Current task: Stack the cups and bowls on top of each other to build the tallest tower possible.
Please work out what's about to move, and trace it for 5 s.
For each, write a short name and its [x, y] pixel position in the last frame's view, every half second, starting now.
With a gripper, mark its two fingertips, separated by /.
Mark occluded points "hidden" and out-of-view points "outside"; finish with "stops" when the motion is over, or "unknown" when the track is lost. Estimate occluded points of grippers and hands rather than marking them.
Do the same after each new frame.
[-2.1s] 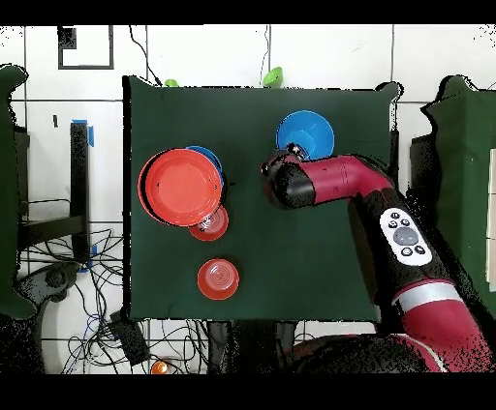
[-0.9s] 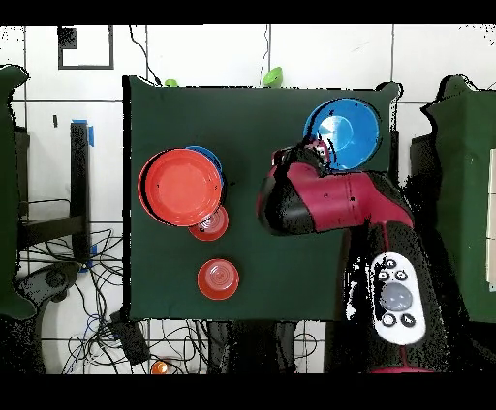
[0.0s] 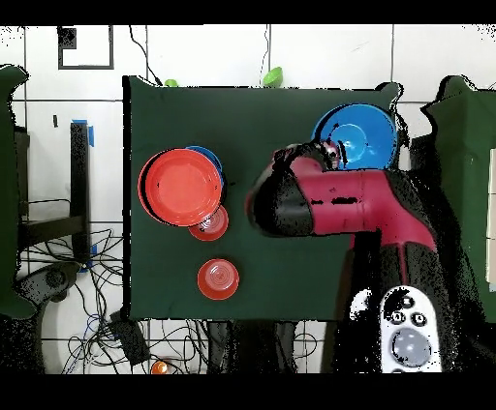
blue bowl: [357, 142] [292, 145] [264, 157] [255, 167] [236, 176] [217, 185] [214, 190] [209, 199] [203, 204] [202, 202] [200, 201]
gripper: [319, 141]/[319, 141] [255, 147]/[255, 147] [229, 161]/[229, 161] [219, 167]/[219, 167] [197, 172]/[197, 172] [183, 180]/[183, 180] [182, 184]/[182, 184] [173, 195]/[173, 195] [167, 200]/[167, 200] stops

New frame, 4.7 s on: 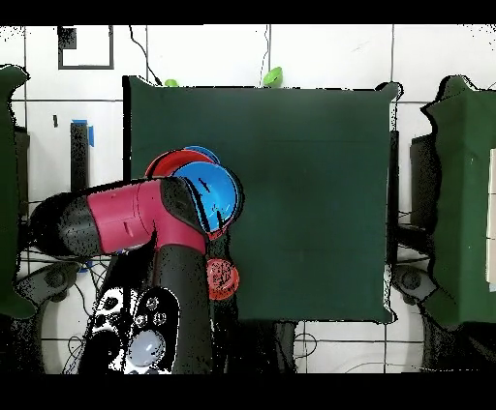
blue bowl: [202, 196] [199, 203] [196, 198] [193, 191] stops
gripper: [167, 195]/[167, 195] [167, 196]/[167, 196] [162, 193]/[162, 193] [158, 185]/[158, 185] [156, 179]/[157, 179] [146, 176]/[164, 175] [146, 176]/[164, 175] [146, 176]/[164, 175] [145, 176]/[165, 176] [180, 156]/[204, 162] [275, 167]/[297, 175]

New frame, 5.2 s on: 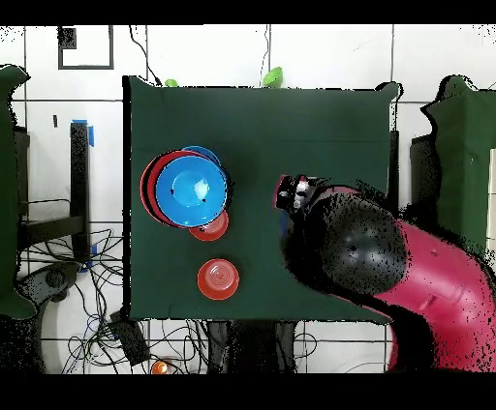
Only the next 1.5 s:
gripper: [297, 175]/[318, 182] [328, 193]/[350, 196] [350, 188]/[371, 189] [332, 193]/[351, 192]

